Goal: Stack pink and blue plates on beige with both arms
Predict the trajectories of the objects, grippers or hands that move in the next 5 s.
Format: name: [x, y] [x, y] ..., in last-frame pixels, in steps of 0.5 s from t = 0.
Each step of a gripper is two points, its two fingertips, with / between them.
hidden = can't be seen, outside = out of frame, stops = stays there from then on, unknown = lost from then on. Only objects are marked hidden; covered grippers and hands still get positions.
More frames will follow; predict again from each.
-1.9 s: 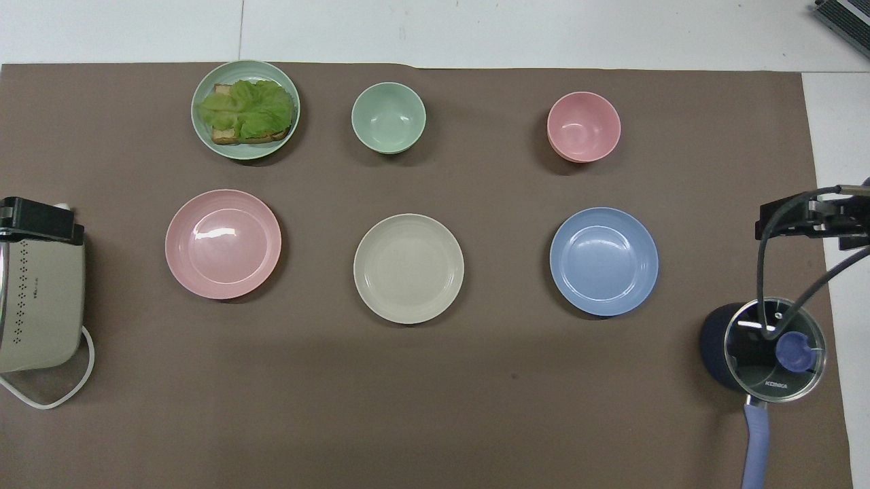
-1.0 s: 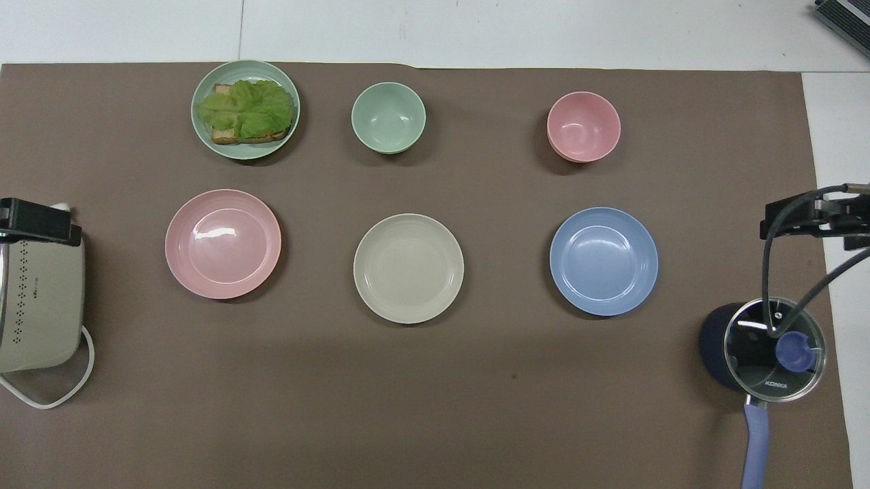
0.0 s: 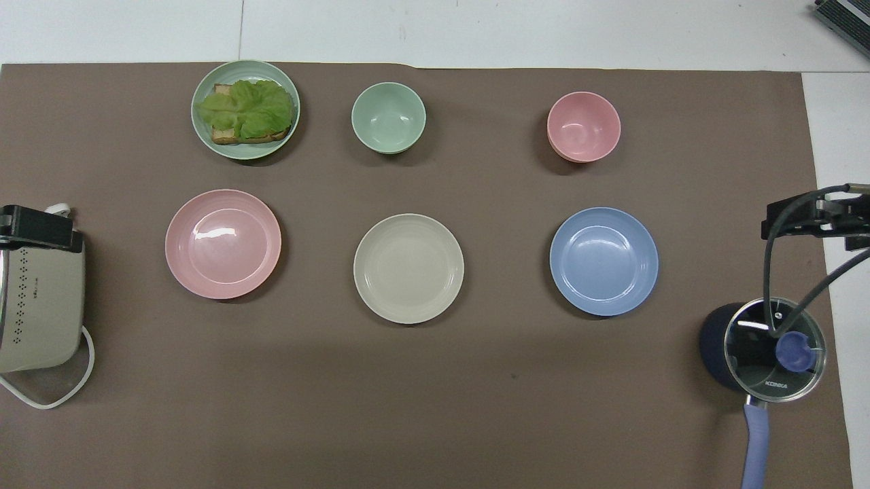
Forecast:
pink plate: [223, 243] [223, 243] [223, 243] [223, 243] [223, 243] [223, 243] [229, 244] [212, 245] [226, 239] [324, 243] [391, 257]
robot's left gripper: [70, 239]/outside [82, 243]/[1, 246] [129, 230]/[59, 234] [171, 222]/[114, 225] [200, 229]/[150, 232] [198, 243]/[151, 244] [185, 244]/[168, 245] [152, 245]/[149, 245] [142, 238]/[139, 238] [266, 246]/[263, 247] [337, 263]/[335, 264]

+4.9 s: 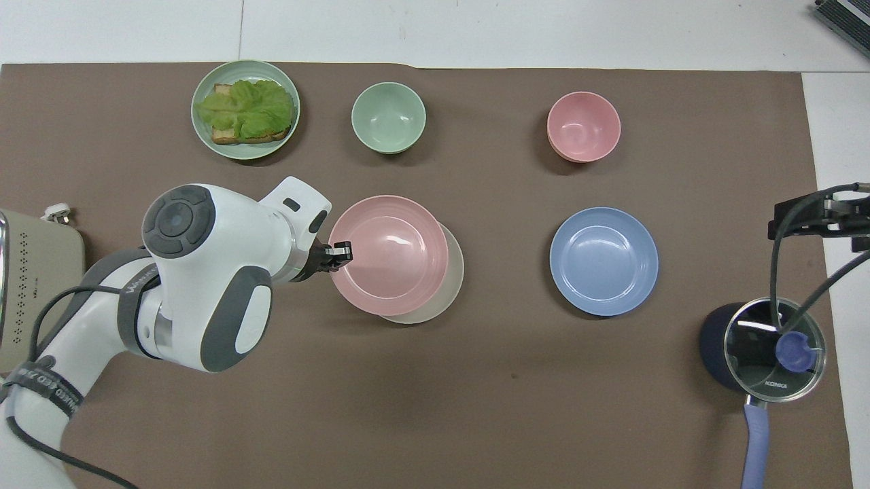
pink plate: [389, 255] [396, 260] [398, 262] [403, 265] stops
robot's left gripper: [331, 261]/[328, 261] [347, 268]/[345, 268] [347, 266]/[344, 266] [349, 264]/[338, 266] [324, 243]/[274, 251] [227, 230]/[170, 235] [154, 235]/[91, 235] [107, 231]/[34, 230] [73, 237]/outside [67, 242]/outside [68, 242]/outside
robot's right gripper: [854, 242]/[776, 230] [854, 242]/[776, 231] [854, 242]/[776, 231] [856, 242]/[777, 230] [856, 242]/[778, 230] [856, 243]/[777, 230] [865, 232]/[788, 221] [809, 234]/[741, 225] [731, 238]/[678, 235] [695, 238]/[658, 238] [669, 246]/[636, 248]

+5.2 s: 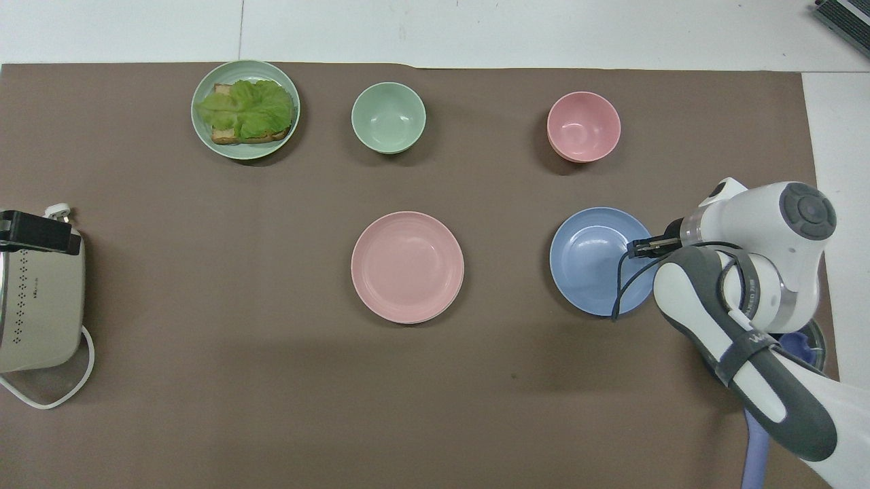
blue plate: [604, 261] [591, 259] [566, 245] [489, 243] [428, 257] [402, 263] [403, 265] stops
robot's right gripper: [657, 249]/[630, 252] [643, 250]/[641, 250] [620, 235]/[619, 235] [542, 238]/[540, 238] [487, 251]/[484, 251] [459, 257]/[457, 257] [459, 261]/[457, 261] [478, 253]/[450, 253] [597, 220]/[548, 211] [747, 238]/[686, 225] [853, 247]/[775, 232]

